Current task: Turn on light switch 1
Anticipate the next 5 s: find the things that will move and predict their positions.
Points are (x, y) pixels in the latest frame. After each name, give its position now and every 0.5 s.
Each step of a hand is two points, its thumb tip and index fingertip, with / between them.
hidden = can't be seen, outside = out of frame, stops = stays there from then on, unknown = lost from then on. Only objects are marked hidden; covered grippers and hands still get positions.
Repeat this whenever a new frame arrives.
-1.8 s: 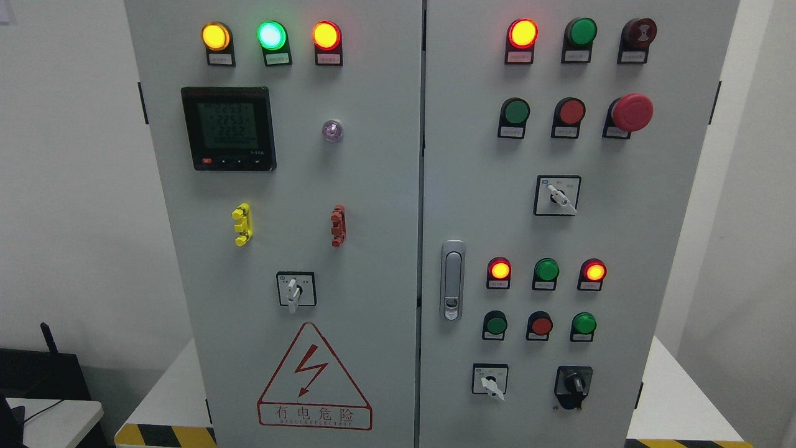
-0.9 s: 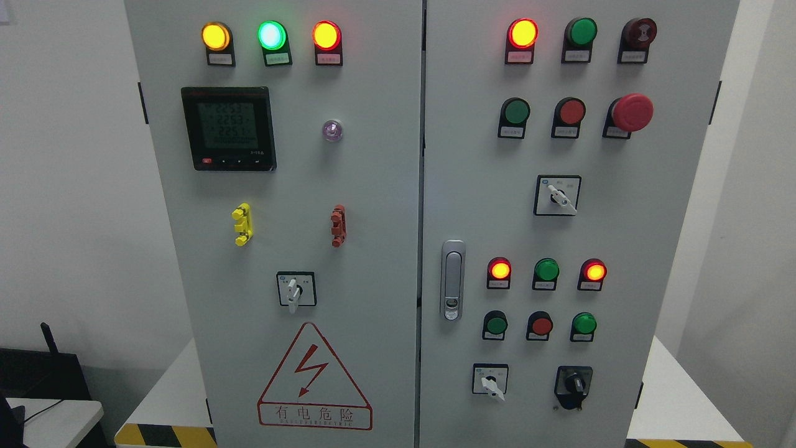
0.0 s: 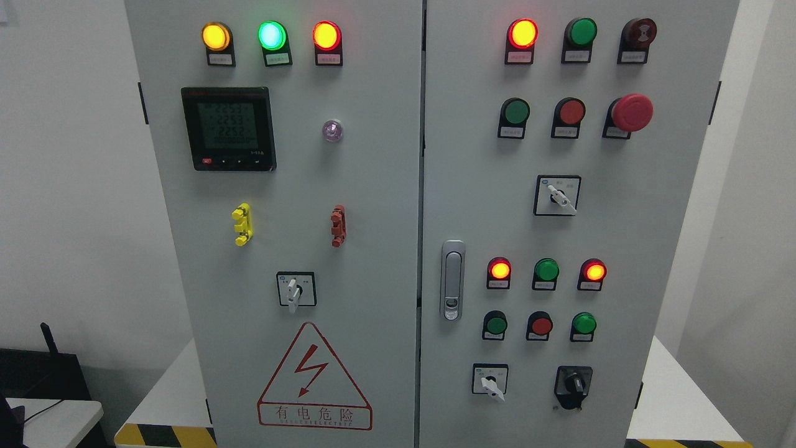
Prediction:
grey robot hand: outside outside outside outside outside outside outside outside (282, 421)/(264, 419) (304, 386)/(284, 388) (311, 358)/(290, 361)

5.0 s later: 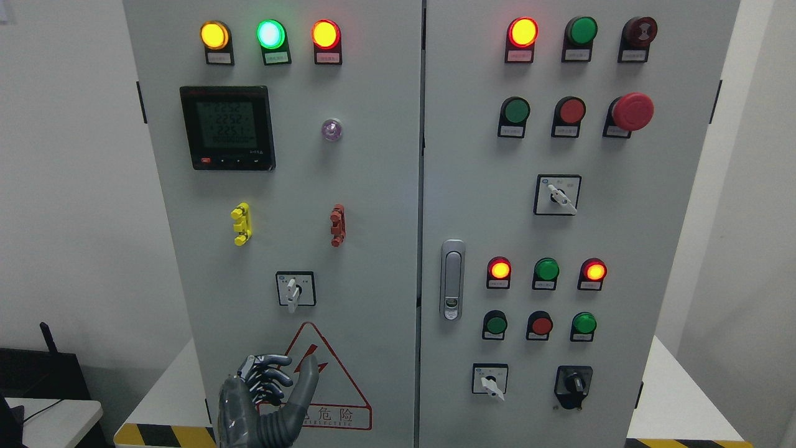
grey robot hand: (311, 357)/(290, 361) (303, 336)/(282, 340) (295, 316)/(276, 321) (293, 303)/(274, 311) (292, 296)/(271, 303) (294, 293)/(274, 301) (297, 291)/(277, 299) (302, 292)/(283, 301) stops

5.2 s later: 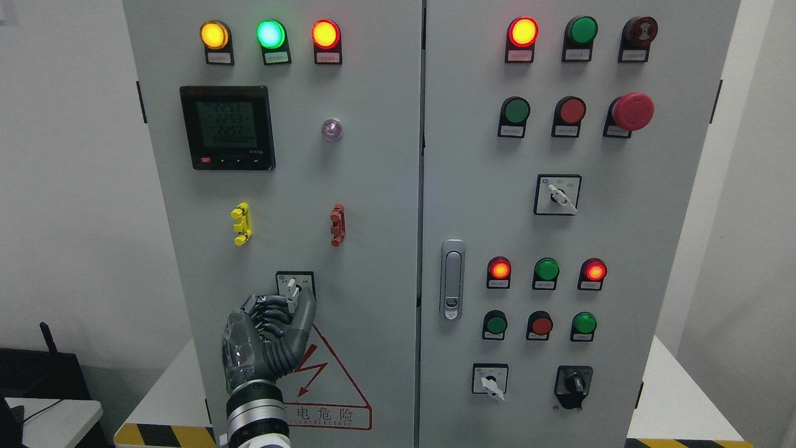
grey robot hand: (307, 290)/(289, 301) (306, 289)/(289, 301) (305, 287)/(289, 301) (303, 285)/(289, 301) (301, 284)/(289, 301) (299, 285)/(289, 301) (298, 285)/(288, 301) (297, 284)/(287, 301) (295, 283)/(287, 301) stops

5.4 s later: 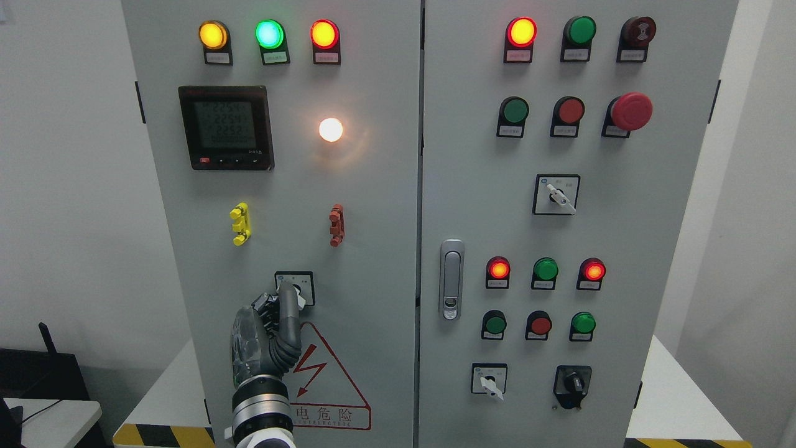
grey robot hand: (286, 283)/(281, 300) (291, 283)/(281, 300) (295, 283)/(281, 300) (297, 286)/(281, 303) (296, 291)/(282, 309) (290, 312)/(278, 326) (260, 389)/(267, 380) outside outside outside outside

